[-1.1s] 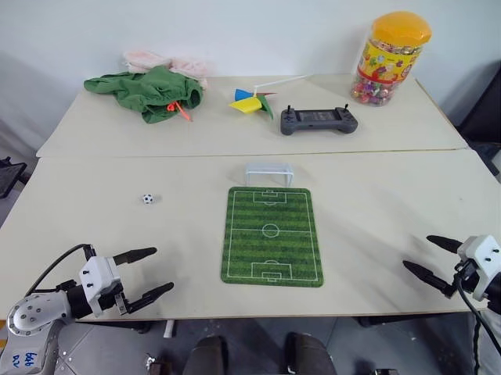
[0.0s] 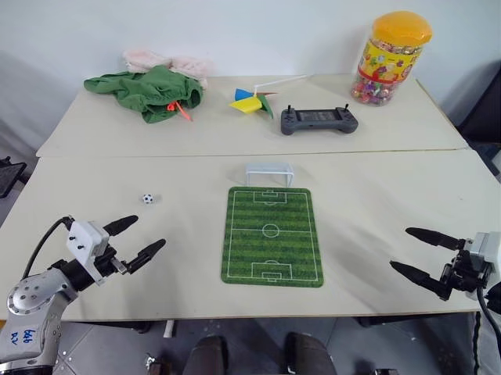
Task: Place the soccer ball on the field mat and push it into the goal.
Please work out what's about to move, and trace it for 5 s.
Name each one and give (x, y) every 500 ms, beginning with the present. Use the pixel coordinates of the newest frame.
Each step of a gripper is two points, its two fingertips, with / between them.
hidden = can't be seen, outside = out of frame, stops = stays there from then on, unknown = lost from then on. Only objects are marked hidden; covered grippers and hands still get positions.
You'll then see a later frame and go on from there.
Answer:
small soccer ball: (148, 199) (149, 198) (153, 197) (173, 210) (219, 242) (271, 274) (278, 270) (283, 270) (282, 269) (279, 270) (278, 270)
left gripper: (139, 217)/(165, 241) (134, 192)/(165, 204) (147, 193)/(170, 199) (173, 206)/(185, 212) (222, 236)/(230, 248) (276, 267)/(281, 283) (282, 263)/(287, 278) (286, 264)/(291, 278) (285, 257)/(291, 275) (280, 236)/(289, 268) (282, 248)/(288, 272)
right gripper: (406, 230)/(390, 262) (404, 233)/(388, 265) (406, 235)/(390, 268) (409, 239)/(395, 274) (404, 254)/(393, 291) (395, 287)/(383, 328) (394, 283)/(381, 324) (389, 263)/(378, 303) (390, 263)/(380, 303) (392, 260)/(380, 297) (393, 259)/(381, 296)

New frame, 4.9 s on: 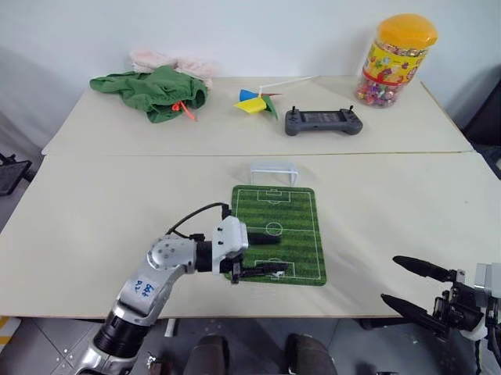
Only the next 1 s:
small soccer ball: (278, 270) (278, 270) (279, 209)
left gripper: (281, 239)/(288, 266) (287, 286)/(289, 293) (280, 213)/(284, 217)

